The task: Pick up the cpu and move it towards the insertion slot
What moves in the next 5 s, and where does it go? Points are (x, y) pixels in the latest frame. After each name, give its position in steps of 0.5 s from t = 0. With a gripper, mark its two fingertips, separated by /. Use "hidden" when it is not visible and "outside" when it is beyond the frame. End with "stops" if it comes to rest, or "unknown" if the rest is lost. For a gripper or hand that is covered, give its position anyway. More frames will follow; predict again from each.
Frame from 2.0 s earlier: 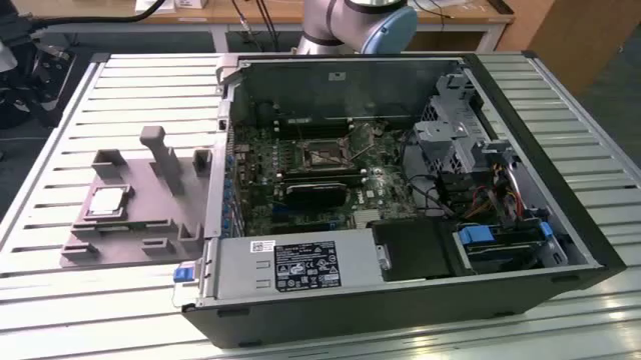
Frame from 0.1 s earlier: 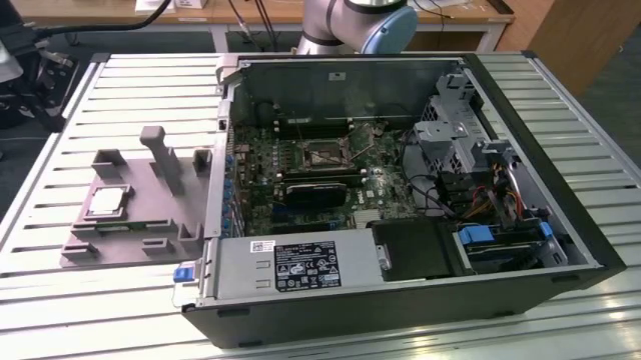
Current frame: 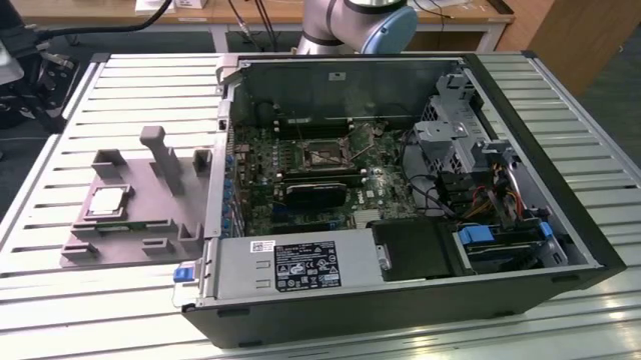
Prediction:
black two-finger gripper: (54, 132)/(61, 131) (57, 137)/(64, 136) (58, 142)/(66, 141) (60, 147)/(68, 146) (63, 153)/(71, 152) (66, 158)/(74, 157) (69, 162)/(77, 161) (72, 167)/(80, 166) (76, 171)/(83, 170) (79, 176)/(86, 175) (82, 180)/(89, 179)

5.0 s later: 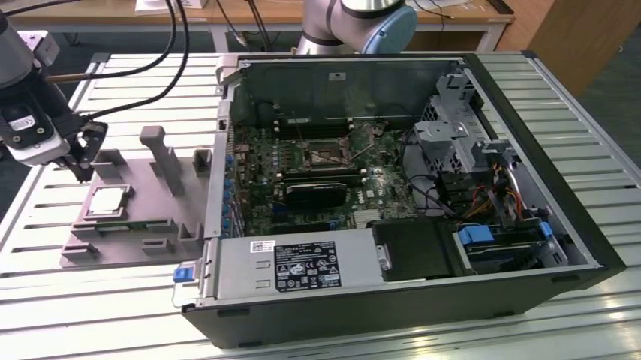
black two-finger gripper: (82, 180)/(89, 179) (85, 184)/(92, 183) (88, 189)/(95, 188) (91, 193)/(98, 192) (93, 197)/(100, 196) (97, 201)/(103, 200) (98, 203)/(105, 202) (97, 204)/(108, 203) (93, 204)/(111, 202) (90, 204)/(114, 201) (83, 204)/(120, 199)

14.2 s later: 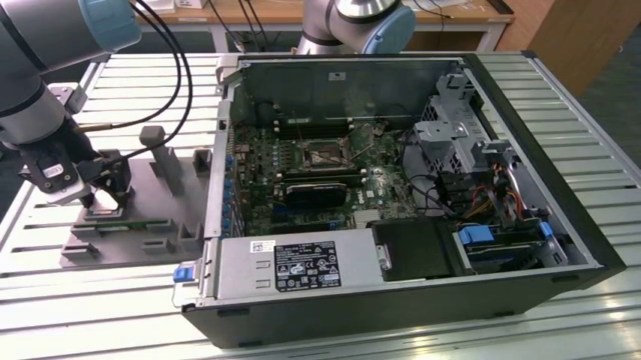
silver square CPU chip: (106, 200) (103, 196) (100, 193) (97, 189) (94, 185) (88, 179) (81, 170) (73, 161) (66, 152) (58, 144) (50, 135)
black two-finger gripper: (88, 206)/(123, 202) (85, 202)/(120, 198) (82, 199)/(118, 195) (79, 195)/(115, 191) (75, 191)/(112, 187) (69, 185)/(107, 181) (62, 176)/(100, 172) (54, 167)/(93, 163) (45, 158)/(87, 154) (38, 150)/(80, 146) (30, 141)/(74, 137)

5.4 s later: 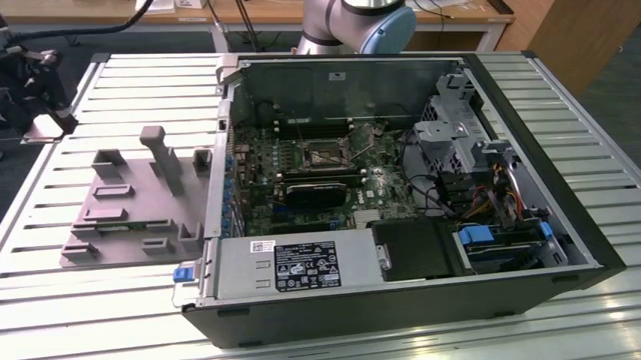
silver square CPU chip: (44, 128) (39, 122) (34, 116) (29, 110) (24, 104) (29, 103) (41, 102) (55, 101) (68, 101) (83, 100) (104, 99)
black two-finger gripper: (23, 134)/(69, 130) (18, 128)/(65, 124) (13, 122)/(61, 118) (7, 115)/(57, 111) (2, 109)/(53, 105) (7, 108)/(59, 104) (17, 107)/(69, 104) (31, 106)/(81, 103) (45, 106)/(94, 103) (61, 105)/(109, 102) (82, 104)/(129, 101)

